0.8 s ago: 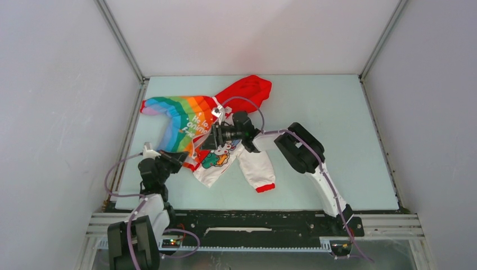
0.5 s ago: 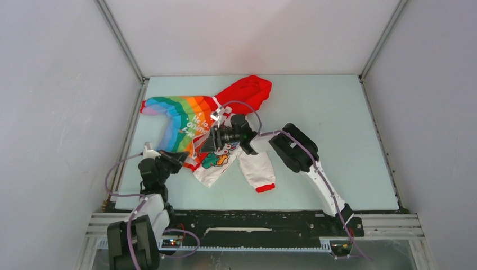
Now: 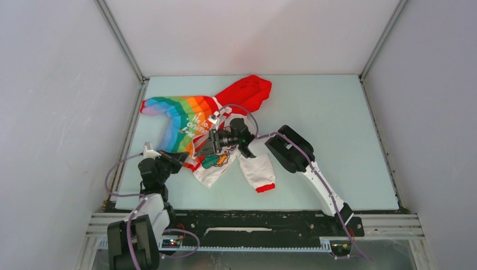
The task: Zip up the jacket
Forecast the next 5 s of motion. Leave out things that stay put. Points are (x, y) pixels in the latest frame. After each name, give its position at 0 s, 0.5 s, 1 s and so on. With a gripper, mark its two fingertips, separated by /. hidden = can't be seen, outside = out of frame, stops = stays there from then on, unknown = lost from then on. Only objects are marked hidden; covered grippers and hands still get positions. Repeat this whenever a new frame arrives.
robot's right gripper: (197, 155)/(199, 154) (197, 155)/(198, 154) (197, 155)/(197, 155) (197, 156)/(197, 156) (197, 157)/(197, 157) (197, 156)/(197, 156) (190, 147)/(190, 147) (197, 137)/(197, 137) (207, 148)/(212, 146) (198, 152)/(201, 152) (198, 155)/(200, 156)

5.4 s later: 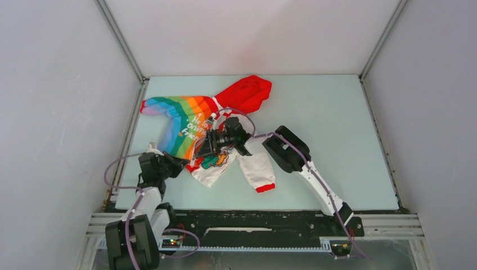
robot's left gripper: (188, 160)/(188, 160) (188, 160)/(188, 160) (187, 161)/(188, 160) (188, 158)/(188, 157) (179, 154)/(179, 154) (178, 155)/(178, 155) (173, 159)/(173, 159) (170, 161)/(170, 161) (170, 160)/(170, 160) (153, 161)/(168, 146) (173, 127)/(192, 128)
robot's right gripper: (196, 156)/(197, 157) (195, 157)/(195, 157) (195, 158)/(195, 158) (195, 158)/(195, 158) (186, 151)/(186, 151) (187, 149)/(187, 149) (199, 134)/(199, 134) (225, 116)/(225, 116) (226, 110)/(226, 110) (243, 104)/(260, 95) (292, 117)/(317, 110)

